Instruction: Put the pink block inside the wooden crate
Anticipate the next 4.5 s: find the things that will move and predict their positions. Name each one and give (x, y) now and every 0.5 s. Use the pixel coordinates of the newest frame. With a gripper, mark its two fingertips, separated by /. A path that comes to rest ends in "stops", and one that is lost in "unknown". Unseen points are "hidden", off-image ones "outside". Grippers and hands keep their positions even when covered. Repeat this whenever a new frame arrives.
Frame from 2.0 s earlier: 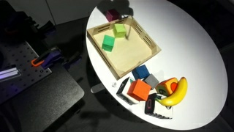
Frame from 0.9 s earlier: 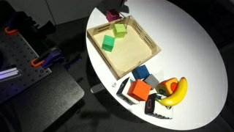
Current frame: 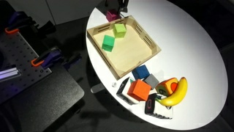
pink block: (113, 16) (113, 16) (113, 16) (113, 15) (118, 11) (122, 8) (117, 17) (112, 26) (109, 32) (109, 32)
black robot gripper: (106, 6)/(118, 14) (106, 8)/(118, 16) (106, 10)/(117, 17) (109, 11)/(118, 16) (113, 7)/(122, 12) (117, 2)/(126, 7) (115, 1)/(126, 6) (114, 1)/(125, 4) (113, 0)/(125, 4) outside

